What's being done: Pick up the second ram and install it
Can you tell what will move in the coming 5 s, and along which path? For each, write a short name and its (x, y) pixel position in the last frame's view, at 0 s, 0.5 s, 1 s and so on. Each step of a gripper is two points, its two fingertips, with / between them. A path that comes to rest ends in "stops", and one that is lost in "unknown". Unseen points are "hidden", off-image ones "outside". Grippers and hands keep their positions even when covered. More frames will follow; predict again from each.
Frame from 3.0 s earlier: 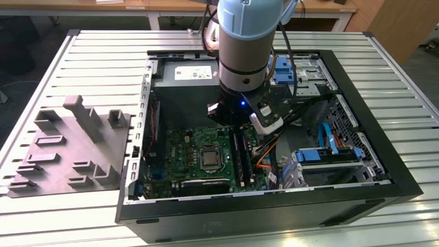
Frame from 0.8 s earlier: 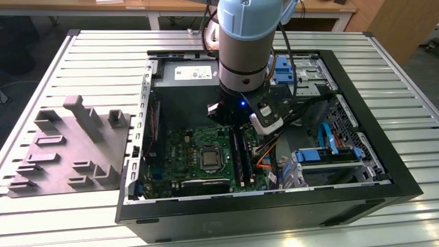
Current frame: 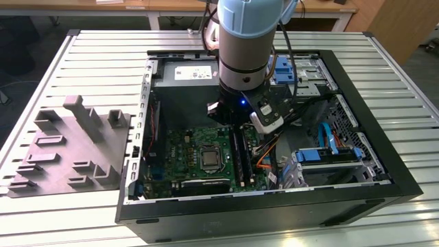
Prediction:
gripper: (237, 132)/(237, 132) (238, 130)/(238, 130) (238, 127)/(238, 127) (239, 128)/(238, 128) (239, 132)/(239, 132) (240, 138)/(240, 138) (241, 143)/(241, 143) (242, 149)/(242, 149) (243, 155)/(243, 155) (244, 159)/(244, 159) (244, 163)/(244, 163)

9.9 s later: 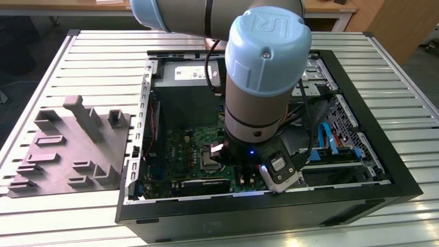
gripper: (243, 172)/(243, 172) (244, 170)/(244, 170) (244, 168)/(244, 168) (243, 165)/(243, 165) (243, 166)/(243, 166) (243, 166)/(243, 166) (243, 167)/(243, 167) (243, 167)/(243, 167) (243, 166)/(243, 166) (244, 163)/(243, 163) (244, 161)/(244, 161)

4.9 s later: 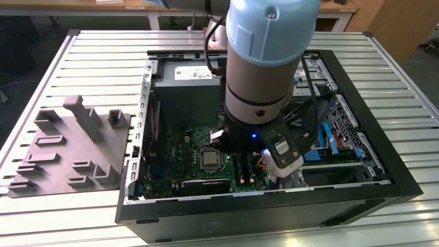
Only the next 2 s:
gripper: (244, 161)/(244, 161) (244, 157)/(243, 157) (242, 150)/(242, 150) stops

